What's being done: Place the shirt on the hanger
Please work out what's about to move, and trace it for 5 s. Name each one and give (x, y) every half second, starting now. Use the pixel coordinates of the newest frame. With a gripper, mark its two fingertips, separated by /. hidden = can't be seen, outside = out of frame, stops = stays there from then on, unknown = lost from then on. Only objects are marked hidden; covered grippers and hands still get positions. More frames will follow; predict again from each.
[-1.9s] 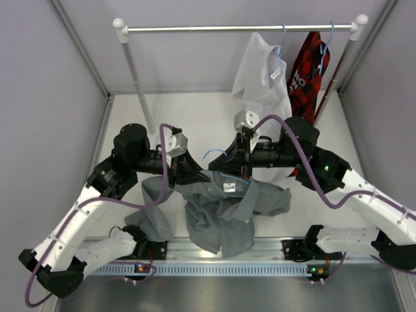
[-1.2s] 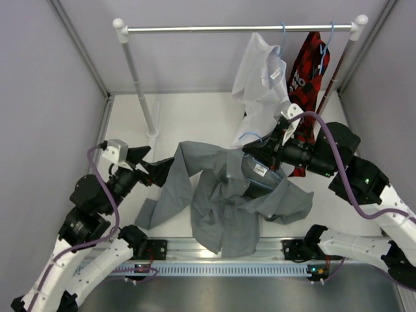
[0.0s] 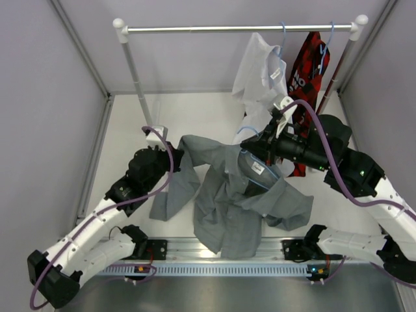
grey button-up shirt: (229, 192) (229, 192) (231, 193) (231, 196) (233, 199) (233, 205) (234, 207) (234, 208) (231, 206) stops
light blue hanger: (255, 162) (254, 167) (254, 169) (250, 169) (251, 168) (252, 178) (254, 181) (254, 182) (252, 180) stops
robot's left gripper: (182, 151)/(182, 151) (159, 140)/(159, 140) (163, 142)/(163, 142) (142, 135)/(167, 135) (195, 141)/(201, 169) (218, 165)/(211, 193) (229, 175)/(228, 182) (230, 180)/(229, 180) (226, 175)/(226, 176) stops
robot's right gripper: (241, 143)/(241, 142) (246, 152)/(247, 152) (255, 155)/(255, 155) (242, 154)/(243, 154) (246, 152)/(247, 151) (247, 165)/(247, 165) (248, 169)/(248, 169) (248, 172)/(248, 171) (267, 186)/(276, 160) (280, 189)/(288, 172) (270, 192)/(272, 184)

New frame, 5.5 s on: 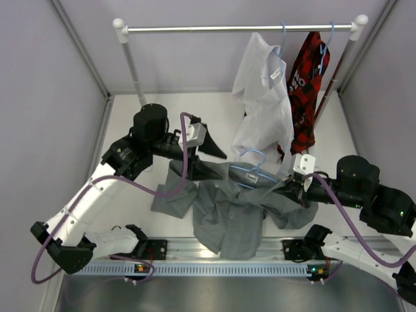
grey button-up shirt: (232, 203) (229, 190) (222, 168) (212, 131) (214, 130) (211, 132) stops
light blue hanger: (253, 174) (240, 151) (230, 98) (219, 51) (220, 51) (212, 57) stops
robot's left gripper: (227, 158)/(223, 177) (140, 111)/(169, 125) (116, 155)/(144, 154) (119, 162)/(146, 160) (118, 163)/(144, 162) (120, 163)/(146, 162) (121, 163)/(147, 162) (113, 163)/(140, 158) (106, 165)/(132, 157) (110, 164)/(135, 156) (116, 168)/(140, 162)
robot's right gripper: (272, 188)/(272, 187) (257, 170)/(257, 169) (233, 124)/(234, 124) (214, 78)/(215, 78) (218, 75)/(219, 75) (212, 83)/(212, 83) (209, 86)/(210, 86) (206, 87)/(230, 82) (255, 103)/(284, 96) (323, 154)/(354, 154) (314, 160)/(344, 161)

